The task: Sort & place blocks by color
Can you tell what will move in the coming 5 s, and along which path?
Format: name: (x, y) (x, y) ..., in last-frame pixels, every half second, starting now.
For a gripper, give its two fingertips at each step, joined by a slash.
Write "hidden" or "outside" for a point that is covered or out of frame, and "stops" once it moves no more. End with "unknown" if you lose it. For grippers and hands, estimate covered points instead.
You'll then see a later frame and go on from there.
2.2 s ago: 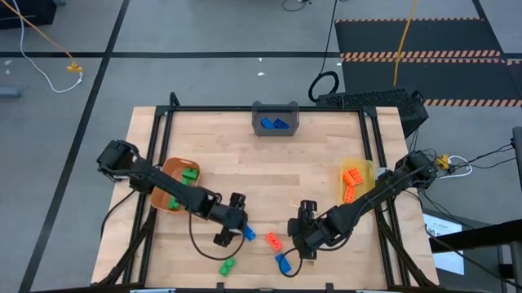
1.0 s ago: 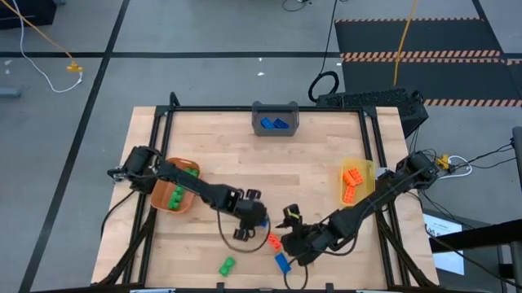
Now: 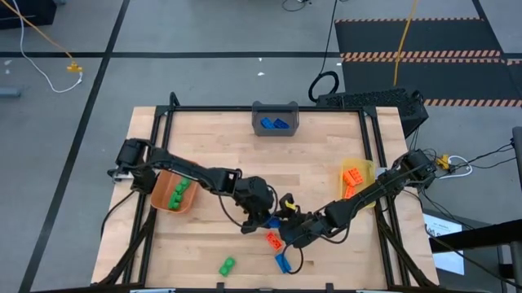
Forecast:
blue block: (273, 222) (277, 212) (279, 183) (279, 135) (282, 114) stops
robot's left gripper: (272, 220)/(270, 227) (271, 194)/(269, 209) (263, 155)/(265, 171) (261, 159)/(263, 172) (260, 154)/(261, 166) (261, 150)/(262, 162) (261, 153)/(261, 165) (260, 155)/(260, 167) (261, 158)/(261, 171) stops
robot's right gripper: (273, 221)/(271, 215) (277, 215)/(276, 212) (283, 182)/(283, 178) (280, 136)/(282, 132) (285, 114)/(287, 111) (282, 116)/(286, 112) (279, 119)/(288, 107) (273, 143)/(279, 130) (275, 180)/(281, 165) (278, 196)/(285, 181) (275, 206)/(280, 192)

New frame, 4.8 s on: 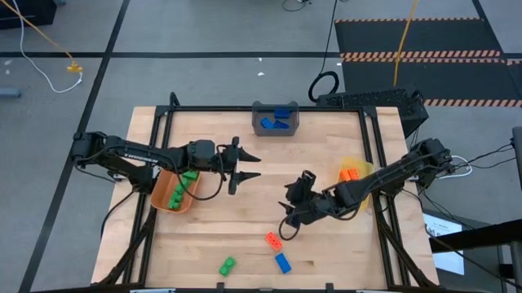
red-orange block: (273, 241) (273, 241) (273, 241) (276, 235) (279, 228) (295, 202) (296, 201) (295, 199) (295, 198) (294, 208) (313, 192)
robot's left gripper: (261, 161)/(261, 174) (261, 162)/(261, 175) (258, 163)/(258, 176) (256, 173)/(256, 186) (254, 179)/(253, 192) stops
robot's right gripper: (279, 202)/(284, 187) (275, 216)/(278, 202) (283, 239)/(286, 226) (274, 242)/(274, 228) (280, 232)/(281, 218) (292, 207)/(296, 194) (296, 212)/(293, 199) (299, 209)/(295, 197) (297, 205)/(294, 193) (293, 215)/(295, 203) (295, 208)/(296, 204)

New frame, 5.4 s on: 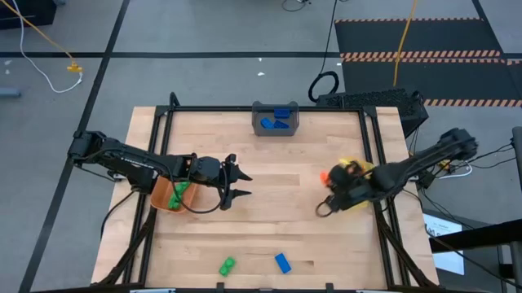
red-orange block: (327, 179) (347, 188) (350, 193) hidden hidden (356, 195) stops
robot's left gripper: (253, 180)/(252, 193) (253, 180)/(252, 193) (252, 180)/(252, 193) (253, 181)/(251, 193) (253, 181)/(252, 193) (253, 183)/(252, 196) (253, 185)/(251, 198) (250, 196)/(247, 209) stops
robot's right gripper: (325, 186)/(326, 184) (351, 190)/(354, 188) (354, 197)/(359, 192) (338, 206)/(346, 196) (305, 226)/(309, 214) (289, 244)/(292, 231) (285, 251)/(290, 237) (274, 267)/(279, 253) (282, 266)/(287, 253) (288, 261)/(295, 248) (290, 259)/(297, 247)

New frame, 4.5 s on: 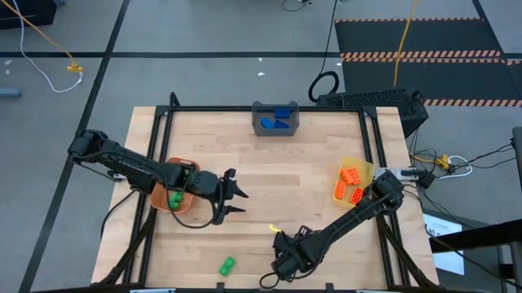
robot's right gripper: (288, 261)/(295, 248) (290, 259)/(297, 247) (290, 256)/(297, 244) (290, 256)/(297, 244) (290, 256)/(297, 244) (291, 256)/(297, 243) (290, 254)/(297, 242) (290, 235)/(297, 223) (289, 223)/(295, 211) (283, 226)/(293, 216) (285, 231)/(294, 223)

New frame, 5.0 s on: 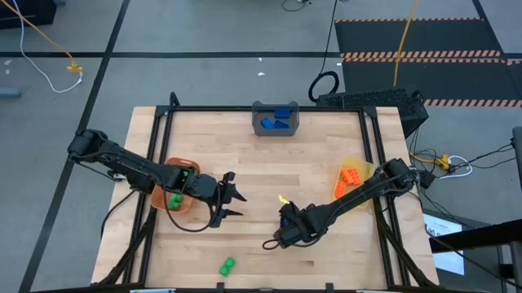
blue block: (287, 222) (289, 224) (285, 225) (281, 208) (273, 166) (278, 133) (279, 117) (279, 118) (280, 121) stops
robot's left gripper: (247, 202)/(243, 215) (247, 202)/(244, 215) (248, 202)/(244, 215) (249, 202)/(245, 215) (252, 195)/(249, 208) (253, 168)/(255, 180) (251, 166)/(252, 177) (245, 169)/(246, 180) (234, 195)/(234, 207) (226, 210)/(227, 222) (225, 233)/(227, 244)
robot's right gripper: (285, 231)/(294, 223) (291, 229)/(300, 220) (286, 230)/(293, 220) (283, 209)/(286, 204) (267, 170)/(270, 165) (269, 141)/(273, 136) (276, 117)/(280, 113) (273, 120)/(285, 107) (260, 141)/(269, 125) (255, 185)/(259, 165) (262, 201)/(265, 181)

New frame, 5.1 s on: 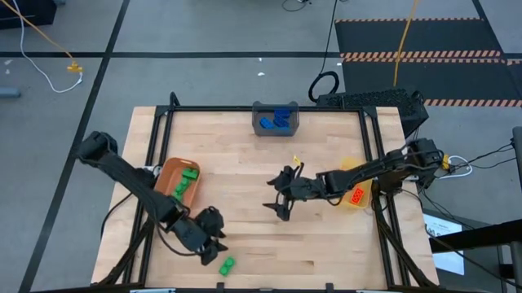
green block: (227, 266) (227, 266) (227, 266) (226, 266) (226, 266) (225, 265) hidden hidden hidden (178, 198) (179, 201)
robot's left gripper: (226, 237)/(228, 249) (228, 252)/(231, 265) (226, 249)/(231, 262) (222, 253)/(228, 264) (222, 260)/(227, 272) (223, 257)/(229, 268) (221, 244)/(224, 251) (211, 206)/(214, 213) (186, 176)/(191, 182) (170, 171)/(183, 183) (200, 175)/(210, 187)
robot's right gripper: (262, 204)/(266, 184) (266, 224)/(267, 203) (269, 231)/(268, 209) (270, 234)/(269, 212) (270, 234)/(269, 212) (270, 234)/(269, 212) (270, 234)/(269, 212) (271, 233)/(270, 212) (271, 233)/(270, 212) (271, 233)/(270, 212) (272, 214)/(277, 194)

